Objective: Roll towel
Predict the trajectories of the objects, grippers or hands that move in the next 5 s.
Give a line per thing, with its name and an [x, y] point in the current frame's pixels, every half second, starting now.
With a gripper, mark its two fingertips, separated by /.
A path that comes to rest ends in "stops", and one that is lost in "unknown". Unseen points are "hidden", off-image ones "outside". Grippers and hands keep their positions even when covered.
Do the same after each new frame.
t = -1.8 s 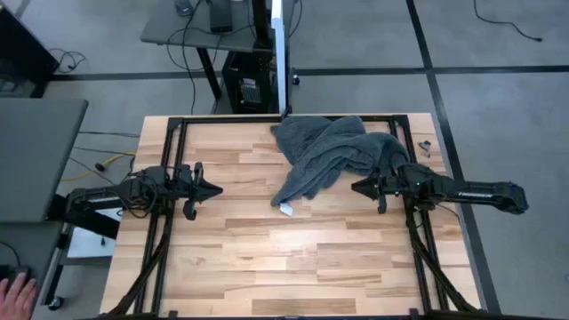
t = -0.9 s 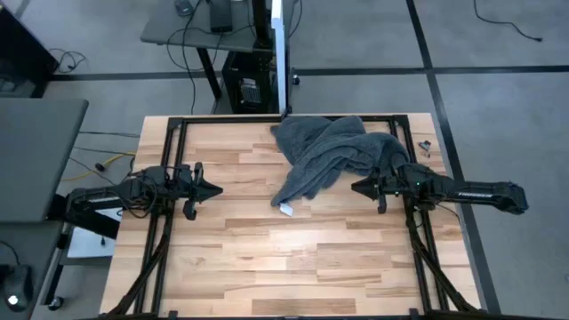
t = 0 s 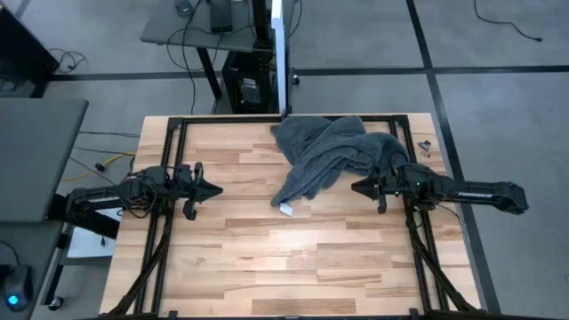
dark gray towel: [331, 154] [331, 154] [331, 154] [331, 154] [331, 154] [327, 157] [324, 158] [321, 160] [317, 163] [311, 167] [310, 170]
robot's left gripper: [223, 191]/[223, 192] [218, 177]/[218, 178] [271, 171]/[271, 172] [275, 187]/[277, 195] [283, 193]/[286, 200] [274, 208]/[274, 208] [262, 181]/[262, 181] [264, 172]/[264, 172] [246, 205]/[246, 205] [240, 207]/[240, 207] [236, 200]/[236, 200]
robot's right gripper: [351, 187]/[351, 185] [351, 187]/[351, 185] [351, 187]/[351, 185] [351, 187]/[351, 185] [351, 187]/[351, 185] [351, 187]/[351, 185] [355, 179]/[354, 177] [371, 159]/[370, 158] [351, 158]/[352, 155] [335, 178]/[335, 164] [343, 181]/[343, 179]

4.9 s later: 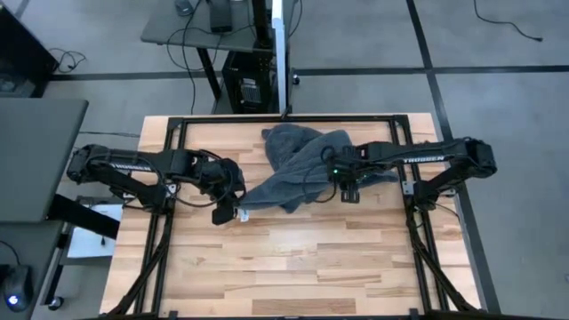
dark gray towel: [311, 167] [306, 181] [300, 191] [296, 171] [296, 120] [300, 82] [305, 107] [302, 155] [303, 196] [305, 218] [302, 230]
robot's left gripper: [240, 204]/[240, 204] [231, 188]/[231, 188] [216, 164]/[216, 164] [202, 115]/[202, 115] [202, 53]/[202, 53] outside [187, 51]/[187, 51] [208, 143]/[208, 143] [205, 224]/[205, 224] [196, 265]/[196, 265] [201, 247]/[202, 254]
robot's right gripper: [341, 183]/[341, 175] [344, 205]/[344, 205] [360, 234]/[360, 233] [367, 156]/[367, 156] [389, 73]/[389, 73] [410, 19]/[410, 19] [389, 77]/[389, 77] [357, 185]/[357, 185] [360, 270]/[360, 270] [356, 304]/[356, 304] [351, 285]/[356, 273]

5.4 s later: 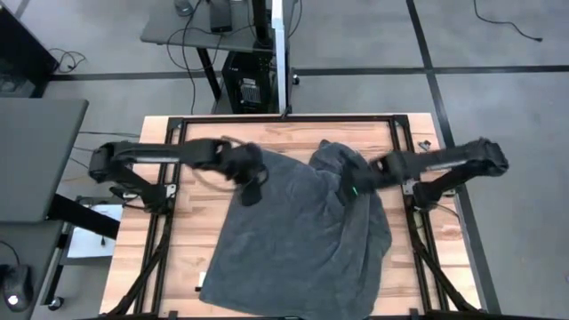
robot's left gripper: [260, 182]/[262, 187] [268, 187]/[271, 192] [247, 211]/[251, 215] [256, 179]/[260, 182] [253, 158]/[257, 162] [254, 163]/[255, 168] [254, 151]/[255, 159] [248, 171]/[248, 172] [257, 172]/[257, 172] [266, 216]/[266, 217] [270, 190]/[273, 198]
robot's right gripper: [344, 188]/[355, 180] [326, 167]/[334, 160] [350, 151]/[358, 143] [346, 138]/[354, 132] [330, 182]/[337, 174] [324, 193]/[331, 185] [324, 193]/[331, 186] [324, 193]/[331, 186] [326, 177]/[331, 167] [325, 171]/[328, 159] [327, 183]/[330, 170]

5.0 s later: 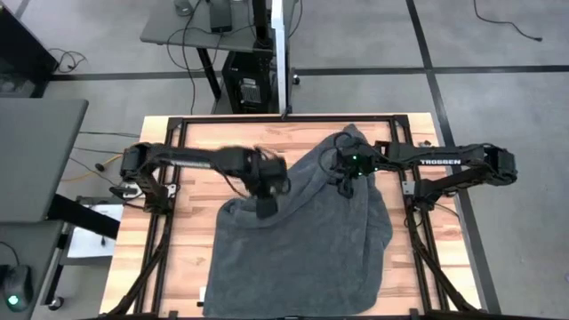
dark gray towel: [304, 238] [304, 238] [304, 238] [304, 238] [302, 236] [300, 230] [298, 226] [298, 226] [297, 228] stops
robot's left gripper: [270, 194]/[272, 202] [248, 195]/[251, 201] [251, 205]/[254, 210] [256, 214]/[257, 214] [243, 159]/[243, 159] [224, 125]/[224, 125] [224, 128]/[227, 132] [249, 183]/[251, 188] [245, 193]/[247, 197] [231, 191]/[234, 195] [252, 176]/[254, 180]
robot's right gripper: [327, 182]/[330, 170] [329, 194]/[332, 182] [327, 194]/[330, 182] [327, 190]/[331, 178] [327, 188]/[331, 177] [327, 188]/[331, 176] [329, 179]/[334, 169] [352, 219]/[356, 208] [369, 237]/[376, 226] [385, 262]/[393, 251] [357, 235]/[364, 227]

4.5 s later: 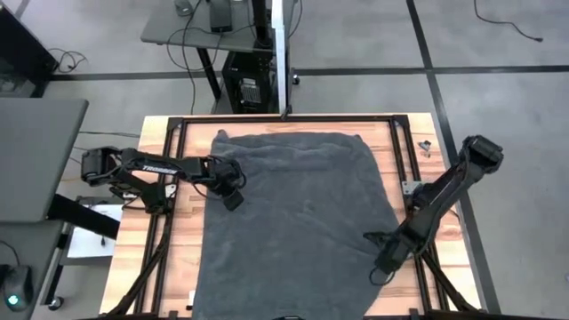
dark gray towel: [295, 231] [296, 231] [296, 231] [296, 231] [288, 223] [287, 221] [288, 222] [289, 223] [296, 228] stops
robot's left gripper: [231, 191]/[234, 195] [252, 176]/[254, 180] [266, 181]/[267, 186] [267, 207]/[268, 212] [266, 218]/[268, 223] [267, 213]/[268, 218] [267, 213]/[268, 218] [267, 213]/[268, 218] [264, 212]/[265, 217] [265, 212]/[266, 216] [261, 202]/[262, 207]
robot's right gripper: [385, 262]/[393, 251] [357, 235]/[364, 227] [383, 305]/[391, 298] [378, 299]/[385, 288] [340, 246]/[346, 234] [355, 249]/[364, 241] [350, 262]/[360, 254] [347, 268]/[350, 265] [392, 293]/[392, 293] [406, 307]/[408, 304] [407, 294]/[409, 287]

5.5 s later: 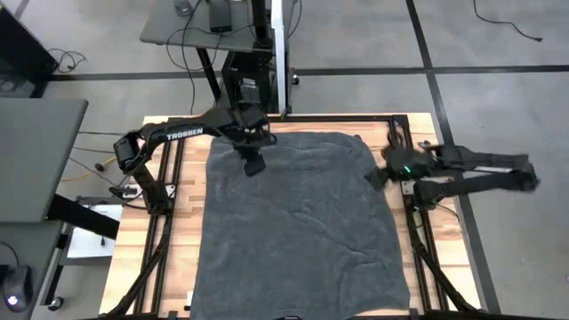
dark gray towel: [299, 230] [299, 230] [299, 230] [297, 233] [294, 237] [294, 237] [294, 237] [294, 236] [300, 230] [306, 223] [312, 217]
robot's left gripper: [262, 168]/[263, 172] [263, 155]/[264, 159] [264, 154]/[265, 158] [265, 151]/[266, 155] [266, 150]/[267, 154] [266, 150]/[267, 154] [266, 151]/[266, 155] [265, 151]/[266, 156] [265, 151]/[266, 155] [265, 151]/[266, 155] [263, 162]/[264, 167]
robot's right gripper: [365, 180]/[373, 176] [356, 143]/[364, 138] [350, 153]/[356, 149] [339, 158]/[339, 158] [328, 195]/[330, 192] [322, 188]/[327, 177] [320, 195]/[322, 183] [323, 178]/[323, 177] [348, 147]/[348, 147] [365, 130]/[365, 130] [352, 131]/[359, 129]

